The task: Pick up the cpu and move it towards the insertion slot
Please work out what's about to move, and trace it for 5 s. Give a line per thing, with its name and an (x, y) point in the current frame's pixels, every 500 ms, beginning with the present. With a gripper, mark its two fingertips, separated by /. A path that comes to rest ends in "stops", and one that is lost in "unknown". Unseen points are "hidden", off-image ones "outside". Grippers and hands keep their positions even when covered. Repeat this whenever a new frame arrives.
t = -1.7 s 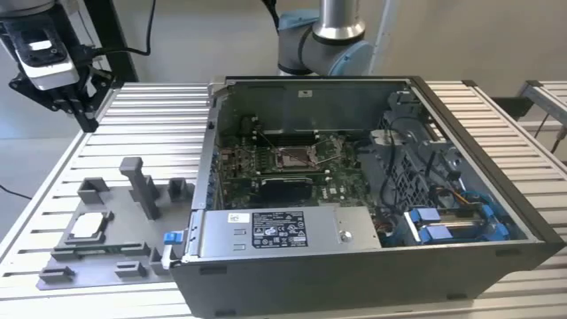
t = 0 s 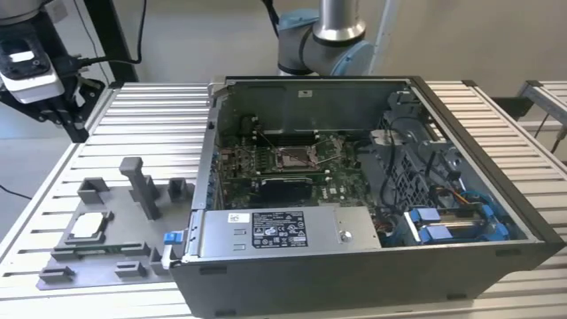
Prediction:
gripper: (79, 134)/(79, 134) (69, 138)/(69, 138) (59, 141)/(59, 141) (54, 143)/(54, 143) (53, 144)/(53, 144) (53, 144)/(53, 144) (53, 144)/(53, 144) (53, 144)/(53, 144) (53, 144)/(53, 144) (79, 138)/(19, 138) (81, 137)/(16, 137)

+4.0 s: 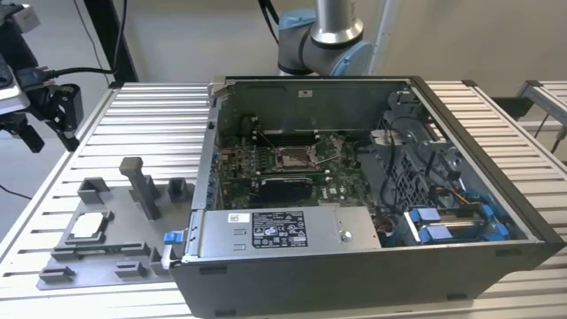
gripper: (53, 144)/(53, 144) (79, 138)/(19, 138) (81, 137)/(16, 137) (81, 139)/(17, 139) (83, 142)/(20, 143) (84, 147)/(22, 148) (86, 151)/(24, 151) (87, 152)/(25, 153) stops

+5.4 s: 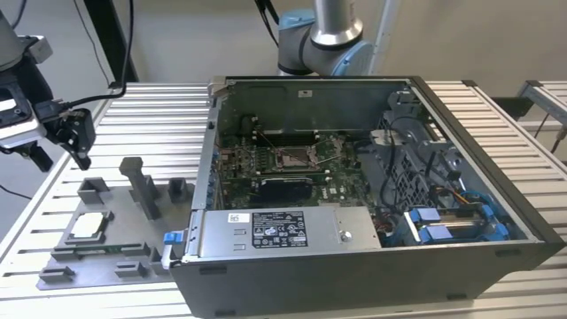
gripper: (89, 157)/(29, 158) (90, 159)/(30, 160) (91, 161)/(32, 162) (93, 164)/(34, 165) (94, 166)/(35, 167) (95, 168)/(37, 170) (97, 173)/(40, 174) (98, 177)/(42, 178) (99, 181)/(43, 182) (100, 184)/(45, 185) (101, 186)/(46, 188)

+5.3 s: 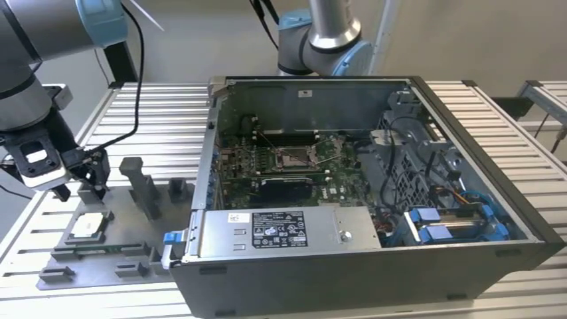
gripper: (102, 188)/(47, 189) (102, 188)/(47, 189) (102, 189)/(48, 190) (101, 190)/(47, 192) (102, 191)/(48, 193) (102, 192)/(48, 194) (102, 196)/(48, 197) (101, 201)/(47, 203) (101, 207)/(47, 209) (102, 211)/(49, 212) (104, 213)/(51, 215)

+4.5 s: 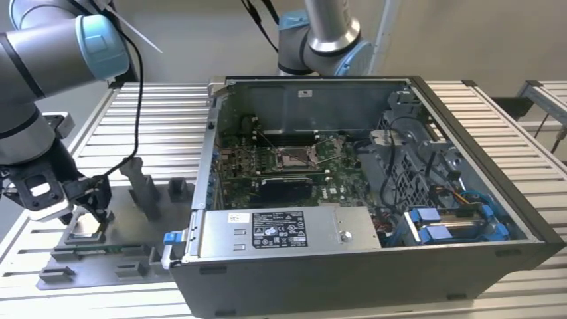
gripper: (102, 211)/(49, 212) (104, 213)/(51, 215) (104, 215)/(51, 217) (104, 216)/(52, 218) (104, 216)/(51, 218) (104, 216)/(51, 218) (104, 216)/(51, 218) (81, 221)/(81, 221) (81, 221)/(81, 221) (79, 219)/(79, 219) (76, 215)/(76, 215)

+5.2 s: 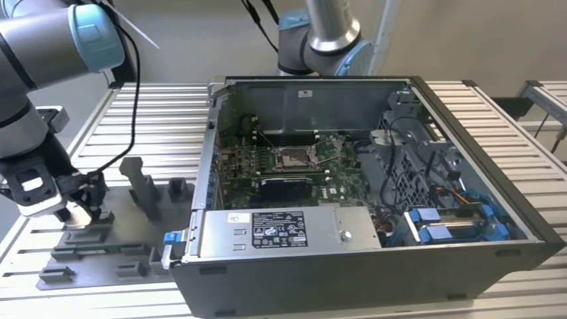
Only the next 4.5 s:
silver square CPU: (80, 215) (74, 209) (70, 204) (65, 197) (59, 190) (55, 185) (51, 181) (47, 176) (43, 171) (39, 166)
gripper: (75, 213)/(75, 213) (70, 207)/(70, 207) (67, 201)/(67, 201) (63, 196)/(63, 196) (57, 188)/(57, 188) (53, 182)/(53, 182) (50, 178)/(50, 178) (47, 173)/(47, 173) (43, 168)/(43, 168) (40, 163)/(40, 163)

